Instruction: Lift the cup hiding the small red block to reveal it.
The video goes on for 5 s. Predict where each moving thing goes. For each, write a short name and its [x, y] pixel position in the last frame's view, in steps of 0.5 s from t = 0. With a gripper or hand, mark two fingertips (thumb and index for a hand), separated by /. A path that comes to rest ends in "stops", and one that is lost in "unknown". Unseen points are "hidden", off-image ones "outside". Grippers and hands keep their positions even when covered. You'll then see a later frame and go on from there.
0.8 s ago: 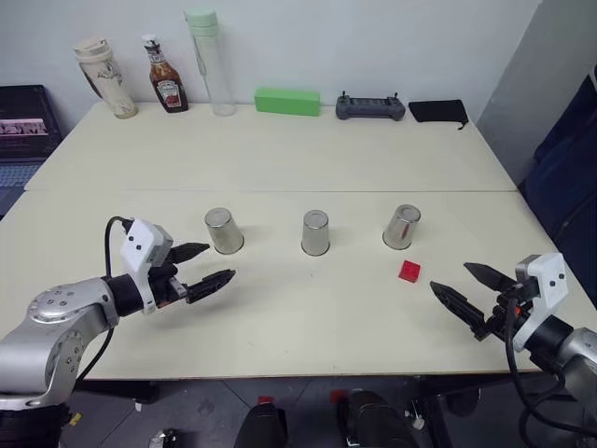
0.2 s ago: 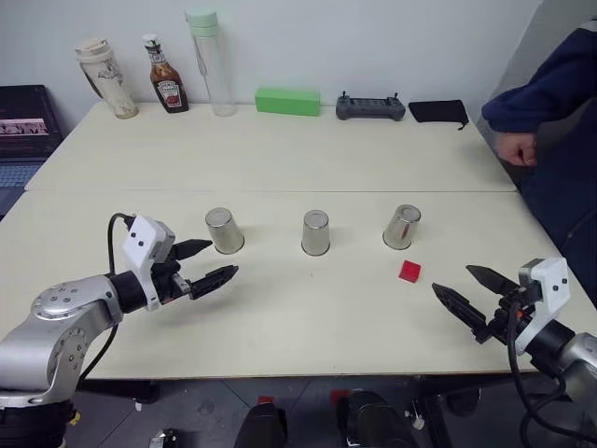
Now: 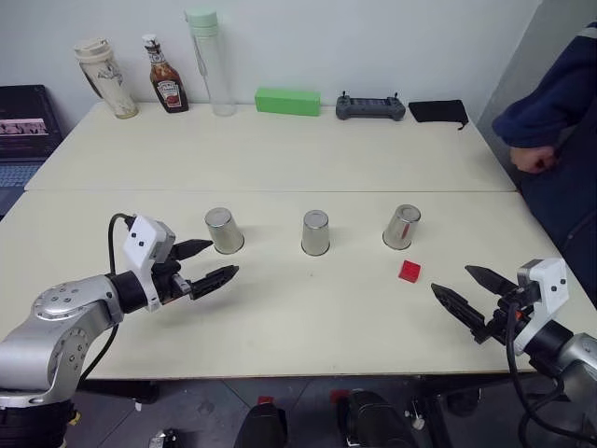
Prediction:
steel cup: [401, 227] [401, 227] [402, 229] [403, 231] [370, 232] [319, 232] [319, 232] [319, 232] [319, 232] [319, 232] [324, 219]
steel cup: [315, 232] [315, 232] [315, 232] [315, 232] [359, 233] [424, 235] stops
left gripper: [213, 242]/[240, 267] [215, 245]/[241, 270] [217, 245]/[241, 271] [218, 246]/[242, 273] [219, 246]/[243, 274] [221, 246]/[244, 275] [225, 245]/[249, 275] [229, 242]/[252, 274] stops
right gripper: [431, 284]/[465, 266] [434, 288]/[468, 271] [433, 289]/[467, 271] [432, 289]/[465, 271] [431, 289]/[465, 272] [426, 290]/[458, 271] [403, 286]/[432, 265] [367, 275]/[393, 254] [334, 254]/[358, 234] [313, 241]/[336, 224] [312, 222]/[335, 207]
hand on the left: [551, 165]/[539, 169] [475, 207]/[448, 191] [453, 222]/[425, 211] [430, 237]/[402, 231] [382, 247]/[354, 243] [345, 238]/[313, 228] [368, 222]/[327, 203] outside outside outside outside
hand on the right: outside outside outside outside [347, 217]/[342, 234] [417, 214]/[409, 217] [422, 207]/[409, 189] outside outside outside outside

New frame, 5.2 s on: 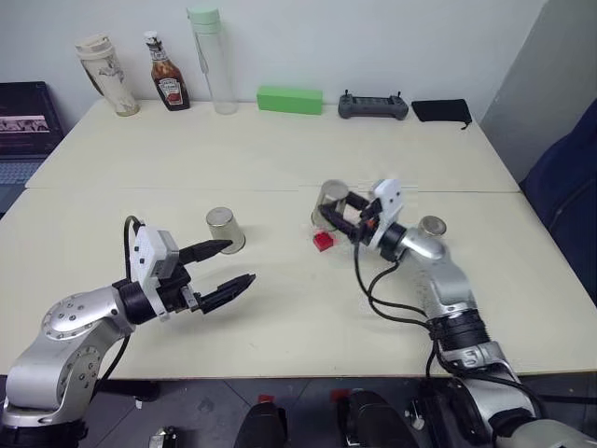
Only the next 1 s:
steel cup: [329, 205] [362, 233] [368, 235]
right gripper: [318, 207]/[341, 192] [350, 232]/[372, 221] [373, 273]/[400, 255]

